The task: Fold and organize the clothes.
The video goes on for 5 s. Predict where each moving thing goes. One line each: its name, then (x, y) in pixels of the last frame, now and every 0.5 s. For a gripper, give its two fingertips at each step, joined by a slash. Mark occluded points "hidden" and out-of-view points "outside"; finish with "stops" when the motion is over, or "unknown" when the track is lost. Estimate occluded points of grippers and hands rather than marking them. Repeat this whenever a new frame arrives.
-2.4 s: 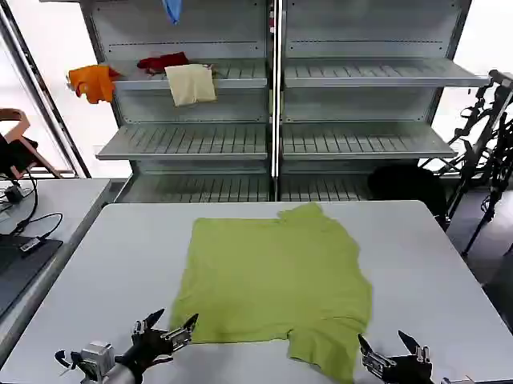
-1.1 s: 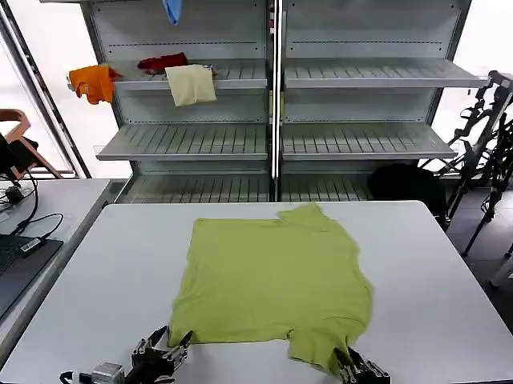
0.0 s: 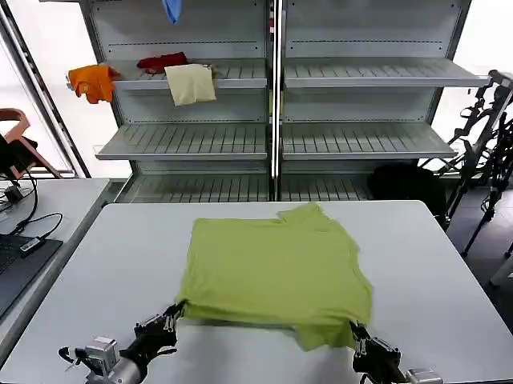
green t-shirt: (277, 273) (277, 264) (276, 259) (275, 258) (275, 258) (275, 258) (275, 258) (275, 258) (277, 260) (275, 265) (270, 275)
robot's left gripper: (181, 300)/(181, 300) (184, 282)/(184, 282) (184, 278)/(184, 278) (171, 275)/(199, 276) (168, 270)/(196, 271) (166, 283)/(194, 284) (167, 285)/(195, 287) (185, 288)/(185, 288) (186, 290)/(186, 290) (179, 289)/(179, 289) (168, 292)/(168, 292)
robot's right gripper: (354, 311)/(354, 311) (347, 288)/(347, 288) (337, 268)/(337, 268) (323, 259)/(352, 256) (336, 258)/(365, 255) (352, 283)/(382, 281) (358, 290)/(376, 288) (365, 291)/(365, 291) (365, 291)/(365, 291) (366, 292)/(366, 292) (365, 303)/(365, 303)

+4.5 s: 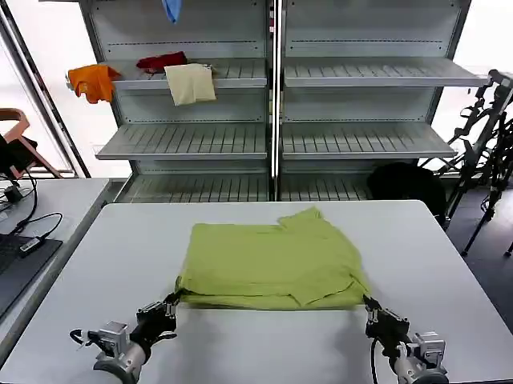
green t-shirt: (275, 265) (270, 275) (266, 285) (263, 291) (263, 291) (263, 291) (263, 291) (262, 291) (259, 290) (256, 289) (255, 289)
robot's left gripper: (179, 289)/(179, 289) (168, 292)/(168, 292) (149, 309)/(168, 311) (131, 312)/(164, 313) (151, 265)/(181, 267) (174, 232)/(201, 236) (182, 234)/(206, 238) (177, 239)/(200, 243) (174, 240)/(197, 245) (189, 247)/(189, 247) (190, 245)/(190, 245)
robot's right gripper: (366, 292)/(366, 292) (365, 303)/(365, 303) (346, 323)/(379, 319) (352, 318)/(386, 315) (338, 261)/(368, 259) (312, 228)/(338, 226) (307, 223)/(332, 220) (308, 228)/(332, 225) (316, 231)/(321, 230) stops

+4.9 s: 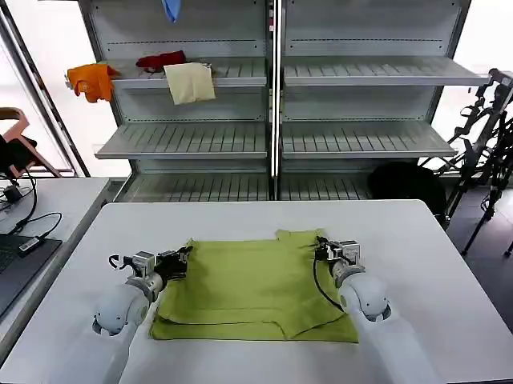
green t-shirt: (255, 289) (254, 290) (252, 298) (254, 303) (256, 306) stops
robot's left gripper: (191, 246)/(191, 246) (184, 240)/(184, 240) (180, 256)/(180, 256) (177, 271)/(177, 271) (181, 281)/(181, 281) (180, 286)/(181, 287) (164, 281)/(189, 292) (162, 266)/(190, 274) (149, 276)/(179, 278) (147, 293)/(177, 292) (149, 301)/(179, 298)
robot's right gripper: (319, 233)/(319, 233) (320, 230)/(320, 230) (322, 249)/(322, 249) (327, 267)/(327, 267) (332, 276)/(332, 276) (336, 286)/(336, 286) (323, 294)/(354, 288) (324, 270)/(355, 266) (326, 221)/(359, 217) (327, 214)/(359, 209) (326, 216)/(358, 210)

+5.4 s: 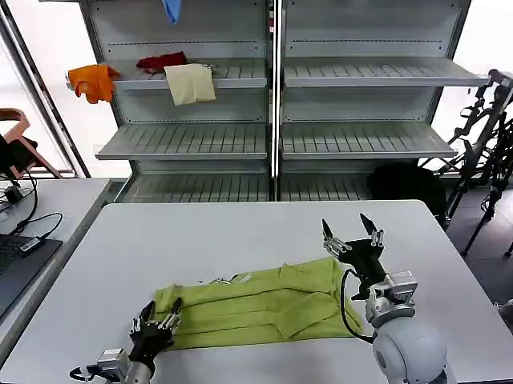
green t-shirt: (256, 307) (257, 306) (254, 305) (219, 299) (178, 292) (160, 287) (173, 287) (192, 290) (195, 292) stops
robot's left gripper: (156, 301)/(175, 298) (168, 298)/(168, 298) (166, 289)/(166, 289) (141, 267)/(141, 267) (101, 249)/(101, 249) (75, 241)/(75, 241) (124, 232)/(124, 232) (193, 246)/(193, 246) (222, 259)/(231, 263) (231, 259)/(258, 272) (201, 241)/(229, 250)
robot's right gripper: (327, 216)/(359, 211) (329, 215)/(361, 210) (330, 215)/(363, 211) (333, 217)/(365, 213) (334, 220)/(365, 216) (333, 223)/(364, 219) (333, 226)/(364, 222) (332, 228)/(363, 224) (332, 228)/(362, 225) (330, 228)/(361, 224) (324, 234)/(354, 230)

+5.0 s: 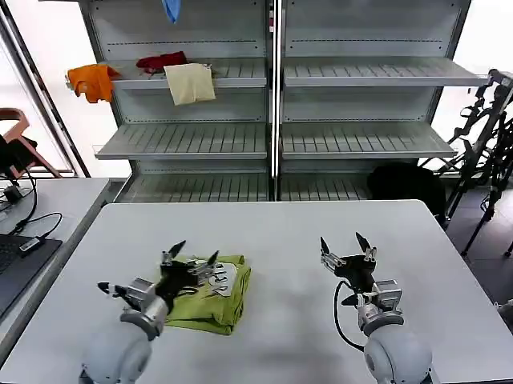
green t-shirt: (197, 293) (197, 293) (198, 293) (198, 293) (200, 293) (202, 293) (173, 286) (136, 278) (64, 242) (122, 270) (164, 270)
robot's left gripper: (201, 241)/(229, 250) (155, 263)/(182, 267) (148, 277)/(175, 277) (156, 279)/(181, 277) (170, 275)/(175, 274) (172, 270)/(172, 270) (168, 268)/(168, 268) (119, 254)/(119, 254) (57, 212)/(57, 212) (121, 230)/(121, 230) (193, 242)/(193, 242)
robot's right gripper: (324, 234)/(354, 230) (325, 235)/(354, 230) (324, 235)/(354, 231) (326, 234)/(356, 230) (327, 233)/(357, 228) (327, 232)/(358, 228) (328, 231)/(359, 226) (327, 231)/(357, 226) (331, 233)/(362, 229) (342, 239)/(373, 236) (348, 240)/(379, 238)

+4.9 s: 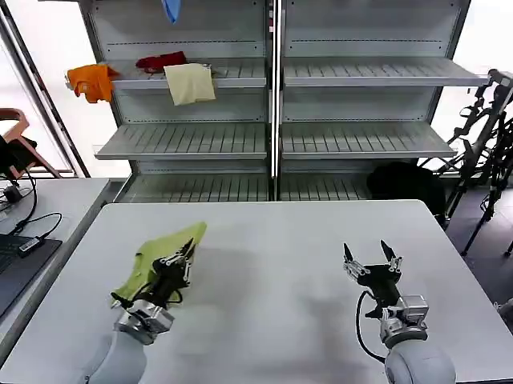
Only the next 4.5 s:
green t-shirt: (157, 269) (190, 275) (193, 277) (193, 277) (193, 277) (195, 277) (217, 279) (236, 281) (245, 283) (251, 284)
robot's left gripper: (184, 243)/(184, 244) (216, 242)/(240, 261) (251, 251)/(277, 269) (193, 225)/(222, 237) (152, 220)/(184, 227) (138, 221)/(171, 226) (135, 223)/(167, 227) (142, 225)/(174, 229) (145, 222)/(176, 226) (122, 217)/(153, 218)
robot's right gripper: (348, 241)/(379, 238) (340, 238)/(371, 235) (322, 242)/(352, 238) (271, 257)/(297, 256) (234, 276)/(257, 277) (233, 279)/(233, 279) (249, 271)/(249, 271) (277, 273)/(301, 279) (303, 273)/(331, 273) (375, 268)/(407, 264)

